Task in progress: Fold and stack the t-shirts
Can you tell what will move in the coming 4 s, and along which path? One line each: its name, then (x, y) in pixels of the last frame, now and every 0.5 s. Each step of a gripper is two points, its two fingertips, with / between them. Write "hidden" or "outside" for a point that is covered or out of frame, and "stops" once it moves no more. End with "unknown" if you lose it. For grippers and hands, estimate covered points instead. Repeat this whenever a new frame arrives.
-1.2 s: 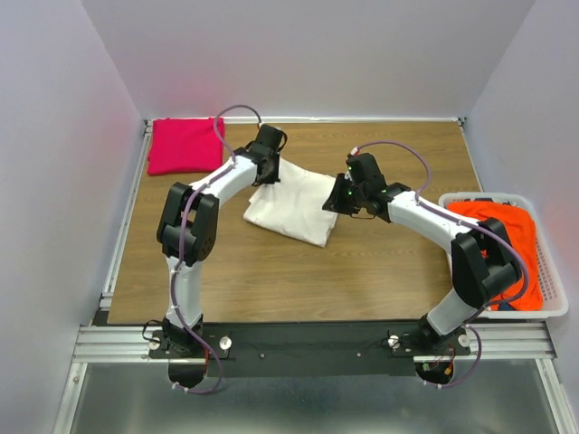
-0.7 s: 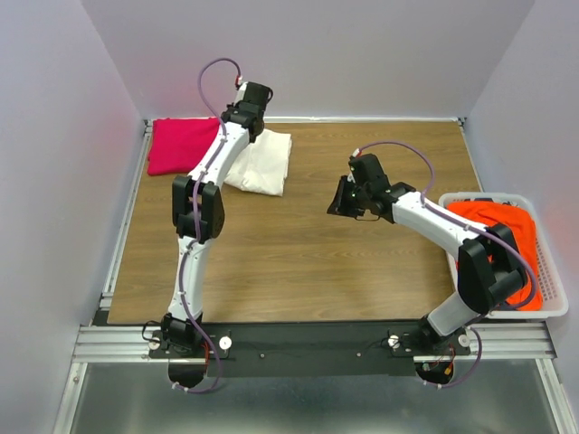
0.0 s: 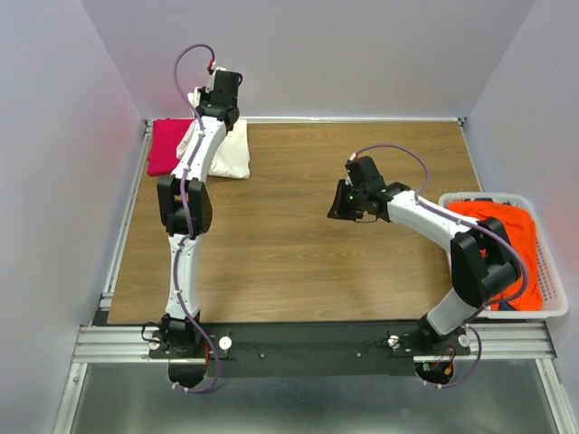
folded white t-shirt: (215, 145) (212, 140) (207, 135) (203, 131) (197, 128) (187, 131) (186, 140) stops
robot's left gripper: (197, 118)/(197, 118) (194, 106)/(194, 106) (192, 103)/(192, 103) (189, 97)/(189, 97) (185, 94)/(185, 94) (143, 94)/(171, 95) (148, 94)/(179, 91) (185, 120)/(216, 111) (254, 171)/(286, 168)
robot's right gripper: (328, 215)/(332, 216) (326, 212)/(330, 213) (326, 212)/(330, 213) (326, 211)/(330, 212) (326, 211)/(330, 212) (324, 210)/(329, 211) (325, 208)/(330, 209) (328, 199)/(333, 200) (347, 191)/(352, 192)

